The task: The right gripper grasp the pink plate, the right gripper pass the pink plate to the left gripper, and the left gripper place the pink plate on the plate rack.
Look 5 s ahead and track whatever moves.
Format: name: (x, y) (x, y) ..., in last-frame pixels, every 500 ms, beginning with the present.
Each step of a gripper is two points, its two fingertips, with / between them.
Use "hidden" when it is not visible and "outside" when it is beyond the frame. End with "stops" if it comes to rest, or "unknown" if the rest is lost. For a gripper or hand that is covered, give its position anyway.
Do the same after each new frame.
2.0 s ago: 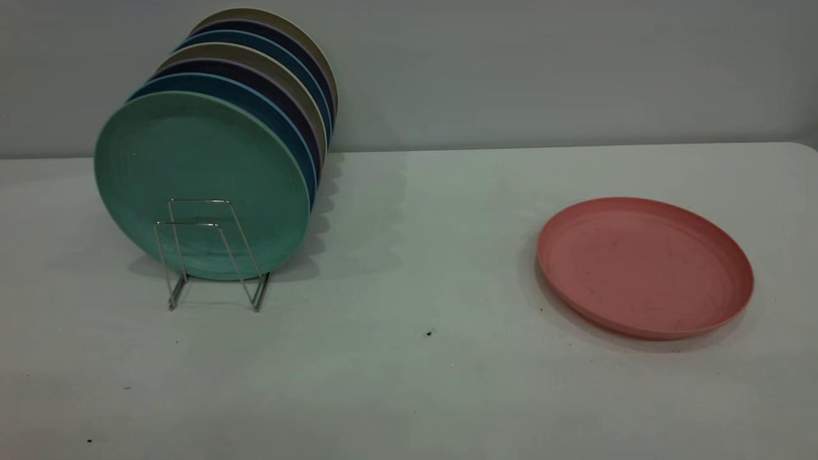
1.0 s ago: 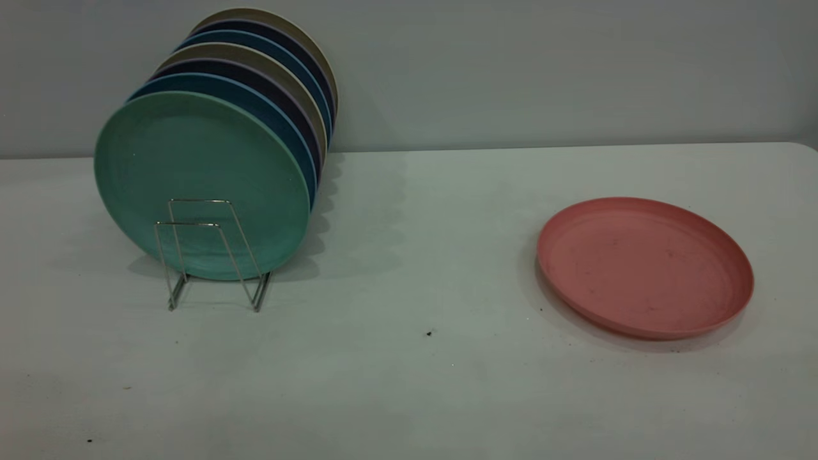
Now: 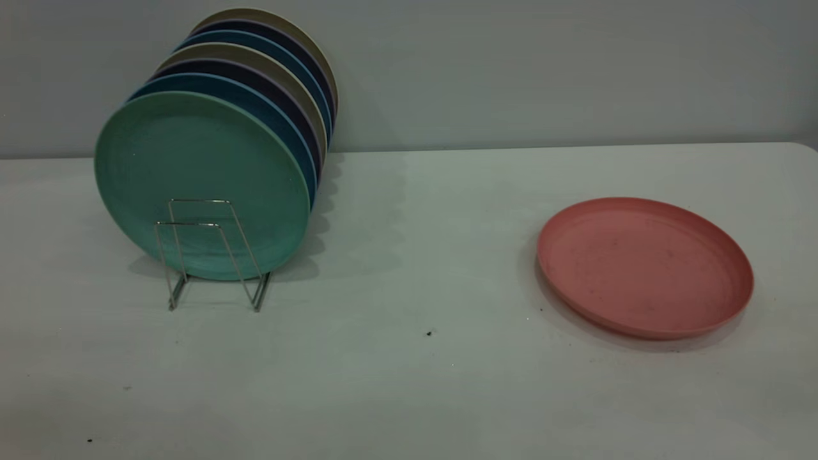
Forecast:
pink plate: (645, 267) (645, 267) (645, 267) (645, 267) (639, 266) (612, 262) (571, 249) (506, 211) (470, 194) (348, 154) (226, 115)
robot's left gripper: outside outside (34, 76)/(91, 68) (303, 145)/(349, 138) (348, 174)/(394, 171) (350, 169)/(397, 165) (350, 168)/(397, 163) (361, 173)/(410, 161) (390, 176)/(396, 174) (368, 172)/(371, 172) (188, 27)/(190, 30)
robot's right gripper: outside outside (775, 213)/outside (761, 234)/(797, 263) (730, 261)/(760, 288) (692, 268)/(715, 293) (652, 267)/(653, 268) (589, 219)/(590, 220) (568, 201)/(570, 203) (582, 30)/(597, 67) outside

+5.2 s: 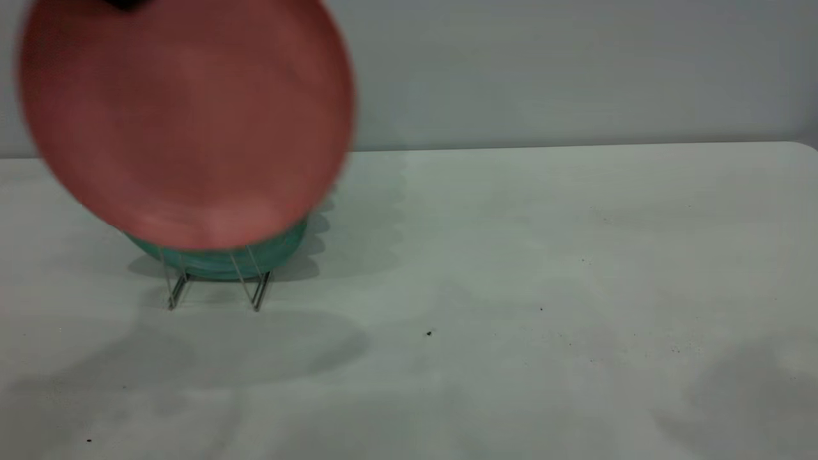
pink plate: (187, 102) (167, 106) (147, 110) (130, 106) (124, 85) (124, 109) (127, 126) (141, 152) (155, 179) (162, 190) (168, 200)
robot's left gripper: outside outside outside (129, 16)/(128, 21) outside (117, 18)/(116, 24) (117, 29)/(116, 35) (125, 49)/(123, 55) (146, 89)/(144, 100) (160, 73)/(157, 109) (148, 46)/(150, 82)

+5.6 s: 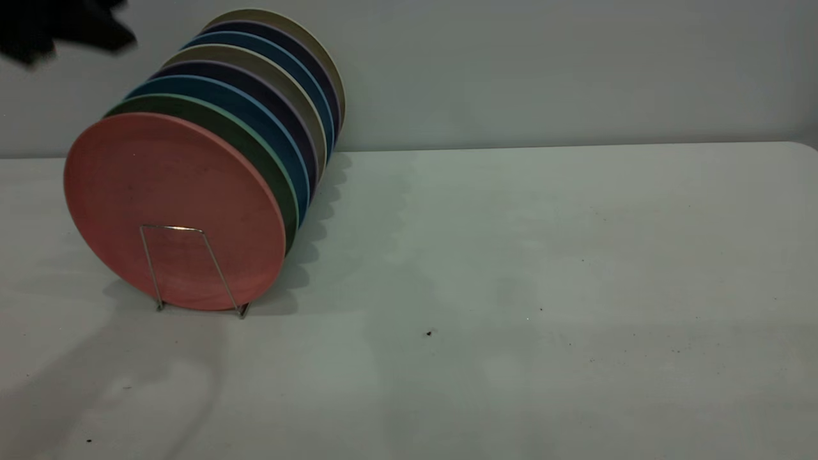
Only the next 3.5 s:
robot's left gripper: outside/(122, 26) outside outside outside outside outside outside outside

